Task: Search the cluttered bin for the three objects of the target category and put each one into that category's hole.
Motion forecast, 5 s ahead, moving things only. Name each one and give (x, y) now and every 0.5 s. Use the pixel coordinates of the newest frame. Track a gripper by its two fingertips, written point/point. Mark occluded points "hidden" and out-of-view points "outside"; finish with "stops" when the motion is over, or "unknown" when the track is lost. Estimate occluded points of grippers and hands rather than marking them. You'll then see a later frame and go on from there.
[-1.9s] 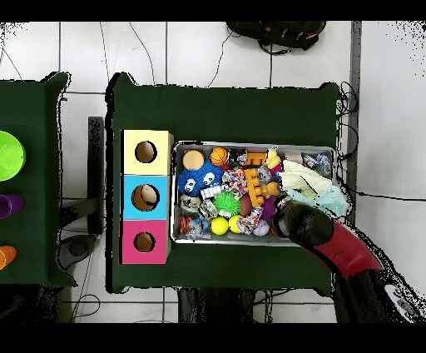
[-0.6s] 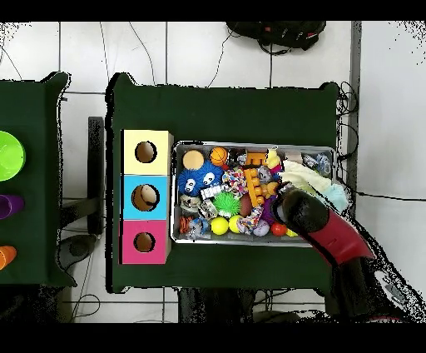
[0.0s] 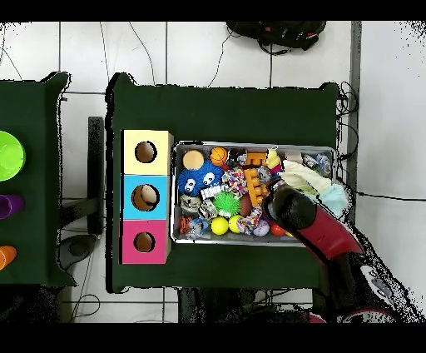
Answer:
small tan teddy bear: (269, 190) (269, 190) (269, 190) (269, 190) (268, 189) (267, 188) (263, 190) (257, 192) stops
long orange toy block: (254, 187) (254, 187) (254, 187) (254, 187) (253, 187) (251, 186) (248, 187) (242, 188) stops
multicolored crumpled paper ball: (234, 180) (234, 180) (234, 180) (234, 180) (233, 181) (231, 181) (229, 182) stops
gray crumpled ball: (264, 175) (264, 175) (264, 175) (264, 175) (263, 175) (260, 174) (258, 174) stops
gripper: (292, 185)/(298, 196) (288, 194)/(294, 204) (285, 193)/(290, 203) (282, 190)/(286, 200) (273, 184)/(277, 195) (260, 184)/(264, 194) (252, 186)/(256, 196) (252, 186)/(255, 196) (251, 186)/(255, 196) (252, 189)/(254, 196) (250, 194)/(250, 194)

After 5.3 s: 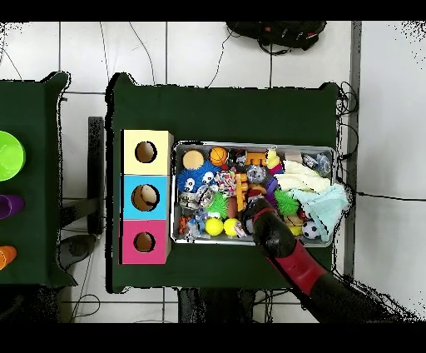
small tan teddy bear: (255, 193) (249, 195) (242, 208) (242, 225) (256, 219) (250, 192) (243, 174) (206, 169) (166, 178) (159, 196) (143, 225)
long orange toy block: (242, 191) (238, 191) (234, 196) (248, 199) (249, 200) (249, 200) hidden (249, 200) stops
gripper: (252, 193)/(252, 193) (249, 195)/(249, 195) (246, 206)/(246, 206) (240, 229)/(240, 229) (260, 221)/(260, 221) (252, 195)/(252, 195) (247, 174)/(247, 174) (214, 170)/(214, 170) (160, 180)/(160, 180) (157, 191)/(157, 191) (147, 221)/(147, 221)

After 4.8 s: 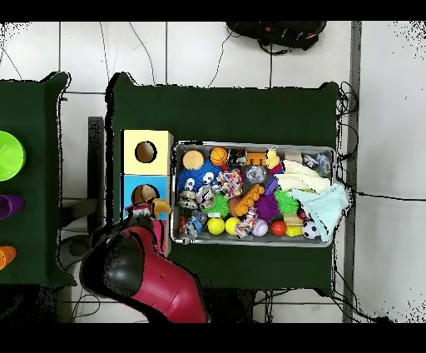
small tan teddy bear: (158, 208) (123, 248) (117, 255) (137, 247) (145, 243) (141, 245) (144, 246) (144, 246) (144, 246) (147, 245) (148, 245)
gripper: (154, 209)/(154, 209) (117, 250)/(117, 250) (114, 255)/(114, 255) (137, 244)/(137, 244) (138, 245)/(138, 245) (134, 248)/(134, 248) (138, 249)/(138, 249) (138, 249)/(138, 249) (138, 249)/(138, 249) (140, 247)/(140, 247) (143, 246)/(143, 246)

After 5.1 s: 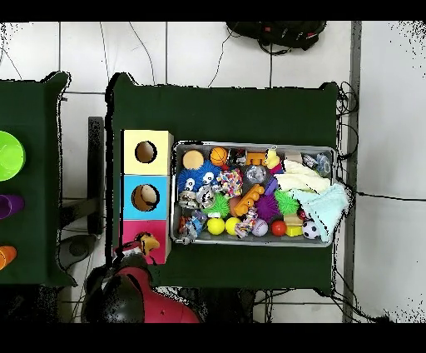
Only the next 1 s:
small tan teddy bear: (148, 244) (138, 255) (136, 268)
gripper: (143, 246)/(143, 246) (133, 256)/(133, 256) (122, 259)/(128, 272)

